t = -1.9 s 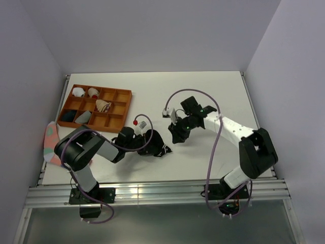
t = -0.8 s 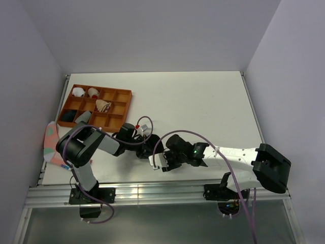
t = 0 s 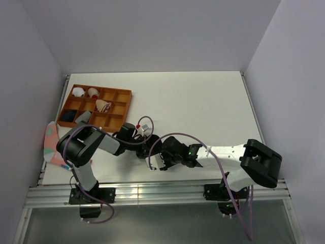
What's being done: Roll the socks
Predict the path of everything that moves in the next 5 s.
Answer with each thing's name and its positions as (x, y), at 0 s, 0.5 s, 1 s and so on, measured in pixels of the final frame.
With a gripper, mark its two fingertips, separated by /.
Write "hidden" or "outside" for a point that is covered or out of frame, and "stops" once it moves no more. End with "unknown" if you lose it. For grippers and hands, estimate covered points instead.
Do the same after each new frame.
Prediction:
black sock with white stripes: (154, 146) (155, 147) (160, 151) (162, 151) (161, 149) (161, 149) (161, 149) (162, 148) (164, 148) stops
robot's left gripper: (158, 157)/(158, 157) (158, 157)/(158, 157) (155, 148)/(156, 148) (151, 146)/(152, 146) (153, 152)/(156, 152) (156, 151)/(160, 153) (159, 153)/(162, 155) (159, 154)/(162, 156) (163, 154)/(163, 154) (167, 155)/(167, 155) (167, 156)/(167, 156)
robot's right gripper: (164, 160)/(163, 154) (164, 160)/(163, 159) (163, 162)/(163, 162) (164, 159)/(164, 158) (163, 158)/(163, 157) (163, 158)/(163, 157) (163, 157)/(163, 156) (164, 156)/(164, 156) (165, 156)/(165, 156) (169, 155)/(169, 152) (176, 143)/(178, 138)

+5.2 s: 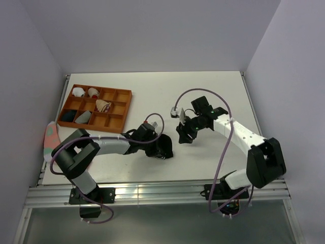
black sock with white stripes: (164, 147) (163, 147) (162, 147) (161, 148) (161, 150) (167, 153) (170, 153) (170, 153) (171, 153) (172, 152) (176, 152)
robot's left gripper: (164, 155)/(164, 155) (162, 156)/(162, 156) (161, 156)/(161, 156) (161, 156)/(161, 156) (161, 156)/(162, 155) (155, 145)/(156, 143) (150, 146)/(152, 146) (162, 148)/(166, 151) (168, 156)/(171, 158) (170, 157)/(172, 159) (176, 157)/(176, 157)
robot's right gripper: (179, 142)/(181, 135) (171, 159)/(170, 149) (166, 163)/(164, 155) (165, 160)/(164, 155) (166, 156)/(165, 154) (170, 161)/(170, 159) (173, 160)/(173, 159) (173, 160)/(173, 159) (174, 160)/(174, 159) (174, 159)/(174, 158) (178, 158)/(178, 157)

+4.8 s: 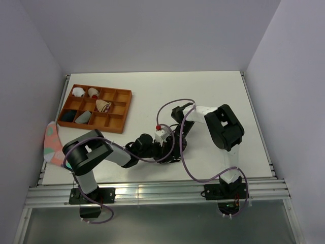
black sock with white stripes: (173, 152) (183, 151) (189, 152) (186, 154) (181, 156) (176, 153) (172, 150) stops
robot's left gripper: (173, 158)/(173, 158) (185, 156)/(185, 156) (190, 156)/(190, 156) (188, 158)/(188, 158) (183, 160)/(183, 160) (180, 158)/(180, 158) (174, 154)/(174, 154) (174, 154)/(174, 154) (174, 154)/(174, 154) (174, 154)/(174, 154) (170, 153)/(171, 153)
robot's right gripper: (175, 158)/(175, 158) (186, 156)/(188, 153) (192, 154)/(197, 148) (191, 154)/(196, 147) (193, 133)/(199, 126) (192, 135)/(196, 128) (190, 157)/(189, 148) (180, 160)/(179, 152) (179, 160)/(178, 154) (177, 156)/(176, 152) (174, 156)/(174, 155)

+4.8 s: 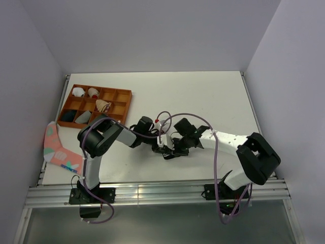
robot's left gripper: (172, 153)/(172, 153) (166, 148)/(168, 147) (160, 145)/(161, 145) (156, 148)/(157, 148) (165, 146)/(168, 148) (169, 151)/(171, 153) (172, 153)/(172, 153) (174, 152)/(174, 152) (173, 153)/(174, 153) stops
robot's right gripper: (175, 155)/(175, 154) (173, 156)/(173, 155) (175, 158)/(175, 157) (175, 156)/(175, 155) (175, 155)/(175, 154) (175, 155)/(175, 154) (176, 155)/(176, 154) (176, 151)/(178, 148) (187, 143)/(189, 139) (187, 150)/(188, 144) (179, 157)/(178, 148)

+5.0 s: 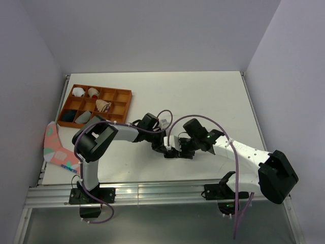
robot's left gripper: (171, 154)/(172, 153) (171, 154)/(171, 153) (171, 153)/(171, 153) (167, 150)/(169, 149) (152, 144)/(155, 142) (158, 145)/(163, 146) (168, 153)/(172, 156) (173, 155)/(174, 156) (175, 154)/(175, 154) (175, 151)/(175, 151) (175, 150)/(175, 150)
robot's right gripper: (179, 157)/(178, 149) (178, 160)/(176, 152) (175, 154)/(174, 152) (174, 153)/(174, 153) (174, 154)/(174, 153) (176, 156)/(176, 156) (177, 158)/(177, 157) (178, 158)/(178, 158) (179, 156)/(181, 152) (190, 150)/(191, 145) (190, 152)/(191, 144)

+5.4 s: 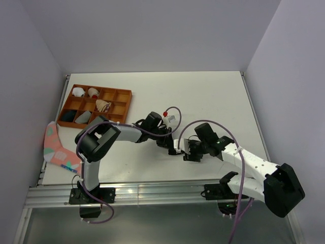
robot's left gripper: (175, 150)/(175, 150) (176, 150)/(176, 150) (176, 150)/(176, 150) (176, 150)/(176, 150) (176, 150)/(176, 150) (169, 149)/(171, 149) (157, 145)/(160, 143) (161, 153)/(165, 149) (166, 152)/(169, 146) (170, 152)/(172, 147) (173, 151)/(174, 149)
robot's right gripper: (186, 159)/(186, 149) (184, 158)/(183, 149) (183, 157)/(182, 148) (183, 155)/(182, 147) (181, 151)/(181, 148) (178, 152)/(178, 149) (178, 151)/(178, 149) (173, 150)/(174, 147) (172, 151)/(173, 149) (175, 154)/(176, 152) (177, 156)/(178, 153)

